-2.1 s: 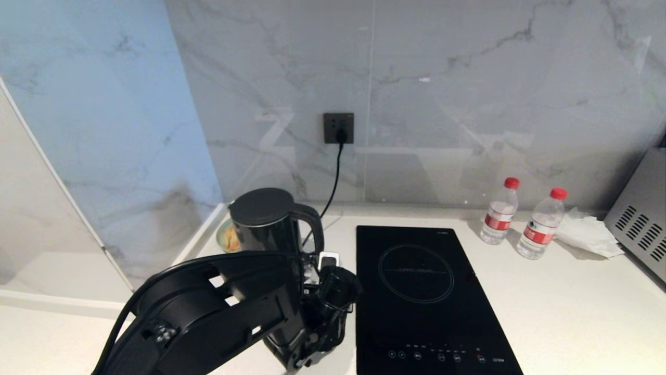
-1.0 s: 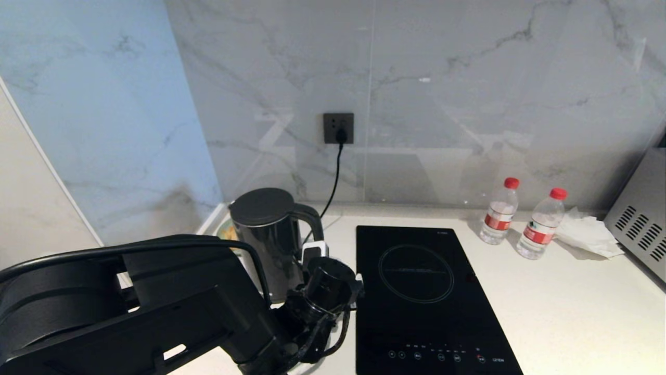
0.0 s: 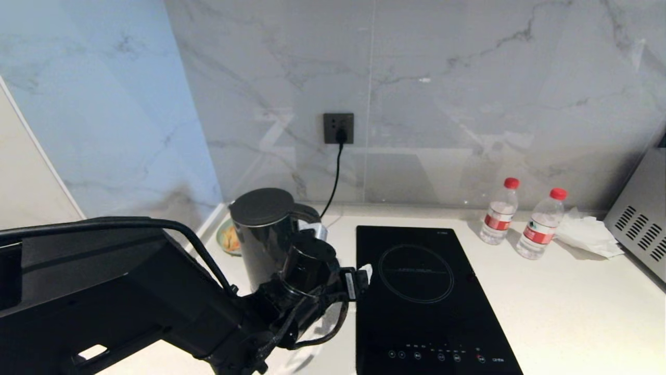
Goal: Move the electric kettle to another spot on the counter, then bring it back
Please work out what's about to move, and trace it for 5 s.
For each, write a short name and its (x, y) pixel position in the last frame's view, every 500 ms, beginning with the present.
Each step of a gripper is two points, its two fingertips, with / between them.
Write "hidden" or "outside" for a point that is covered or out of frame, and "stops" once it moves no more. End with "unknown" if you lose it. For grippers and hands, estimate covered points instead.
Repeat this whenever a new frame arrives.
robot's left gripper: (322, 265)/(369, 260) (313, 235)/(357, 228) (302, 234)/(345, 227) (301, 223)/(345, 215) (303, 221)/(347, 213) (316, 222)/(363, 215) (313, 223)/(358, 217) (304, 216)/(347, 208) (299, 216)/(341, 207) stops

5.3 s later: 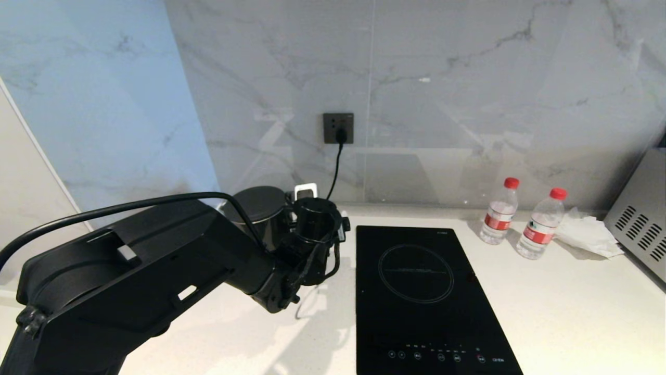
black electric kettle: (271, 243) (271, 243) (271, 243) (272, 243) (273, 243) (273, 241) (273, 240) (271, 237) (269, 232) (264, 226) (251, 220)
robot's left gripper: (297, 215)/(340, 208) (298, 215)/(341, 208) (298, 216)/(341, 209) (301, 216)/(337, 210) (314, 215)/(322, 213) (314, 214)/(323, 213) (314, 206)/(323, 205) (309, 197)/(318, 196) (307, 193)/(316, 191) (305, 185)/(314, 183) (291, 178)/(300, 177)

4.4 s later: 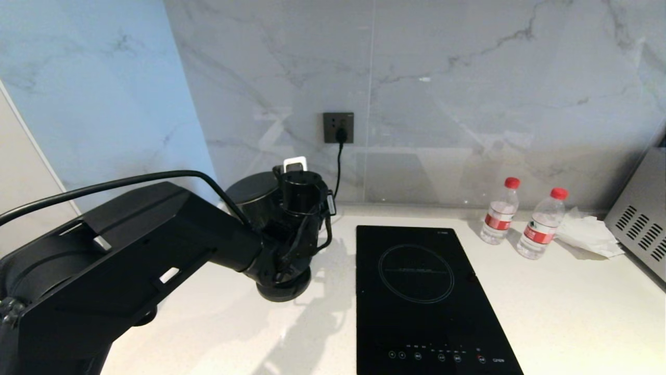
black electric kettle: (266, 227) (254, 220) (238, 222) (221, 225) (204, 231) (193, 245) (186, 260) (176, 275) (164, 288) (153, 302) (150, 304)
robot's left gripper: (305, 186)/(314, 184) (294, 178)/(303, 177) (281, 179)/(290, 177) (267, 183)/(276, 181) (247, 181)/(257, 179) (237, 196)/(248, 194) (233, 211)/(244, 210) (224, 238)/(235, 237) (210, 256)/(221, 255) (199, 272)/(211, 270) (193, 276)/(205, 274)

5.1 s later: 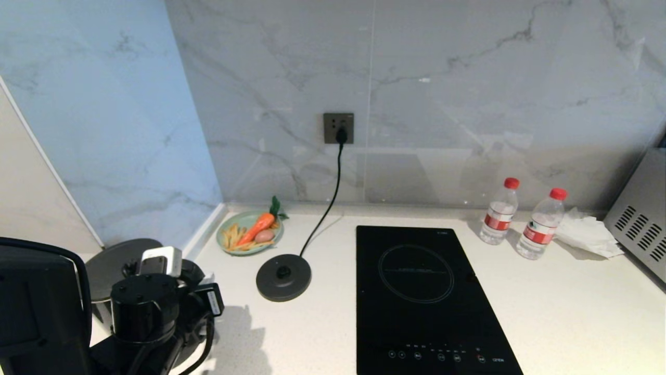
black electric kettle: (150, 304) (149, 303) (145, 305) (141, 307) (142, 307) (145, 307) (147, 306) (155, 290) (163, 274) stops
robot's left gripper: (194, 276)/(205, 273) (187, 272)/(216, 265) (178, 279)/(224, 270) (176, 279)/(227, 270) (198, 279)/(249, 270) (191, 287)/(242, 275) (187, 285)/(239, 272) (189, 285)/(240, 272) (188, 286)/(240, 273) (185, 273)/(236, 263) (127, 256)/(186, 251)

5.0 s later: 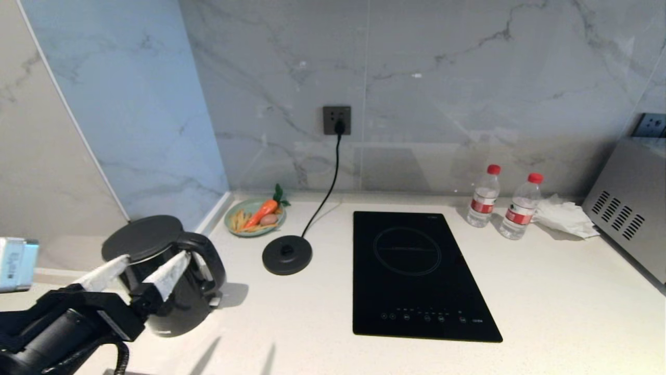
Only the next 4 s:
robot's left gripper: (127, 256)/(186, 251) outside/(38, 277) outside outside outside outside outside stops

